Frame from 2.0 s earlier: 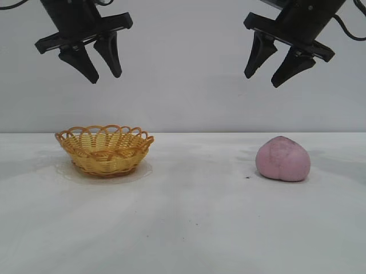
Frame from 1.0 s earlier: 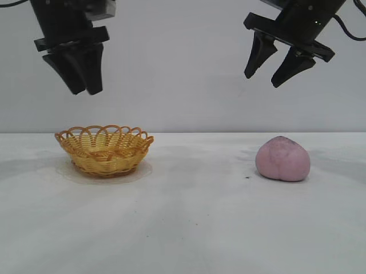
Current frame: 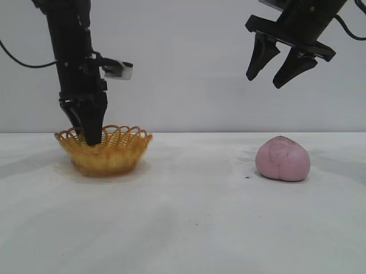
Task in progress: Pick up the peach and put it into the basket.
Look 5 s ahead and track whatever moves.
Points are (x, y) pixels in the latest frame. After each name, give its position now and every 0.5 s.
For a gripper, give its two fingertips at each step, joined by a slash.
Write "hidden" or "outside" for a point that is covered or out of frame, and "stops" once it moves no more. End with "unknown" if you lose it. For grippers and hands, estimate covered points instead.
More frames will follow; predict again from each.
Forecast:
yellow wicker basket: (104, 151) (112, 147) (131, 137) (139, 132) (151, 115) (160, 109) (174, 127) (171, 154) (170, 158) stops
robot's left gripper: (91, 144)/(97, 147) (98, 137)/(99, 138) (106, 123)/(106, 123) (107, 122)/(107, 122) (110, 110)/(110, 110) (109, 113)/(109, 113) (128, 138)/(128, 138) (117, 159)/(131, 151) (100, 138)/(131, 122) (27, 115)/(53, 115) outside

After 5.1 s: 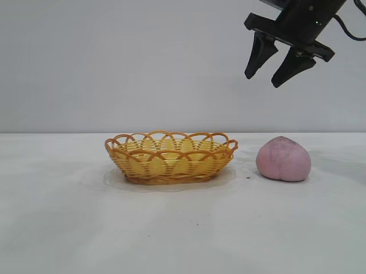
pink peach: (283, 160) (283, 160) (283, 160) (283, 160) (283, 160) (283, 160) (283, 160) (283, 160) (283, 160) (257, 144) (208, 111)
robot's right gripper: (251, 81)/(267, 87) (251, 81)/(267, 87) (251, 82)/(267, 87) (252, 83)/(268, 88) (252, 83)/(268, 88) (255, 88)/(271, 93) (276, 81)/(293, 87) (275, 99)/(296, 103) (276, 146)/(298, 147) (283, 155)/(283, 155) (217, 75)/(217, 75)

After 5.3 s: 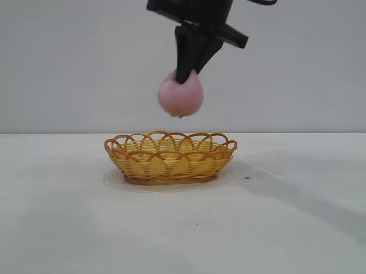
pink peach: (181, 93) (174, 123) (179, 140) (182, 148) stops
robot's right gripper: (182, 85)/(182, 85) (171, 116)/(178, 117) (163, 117)/(184, 120) (228, 103)/(246, 102) (329, 64)/(350, 64) outside outside stops

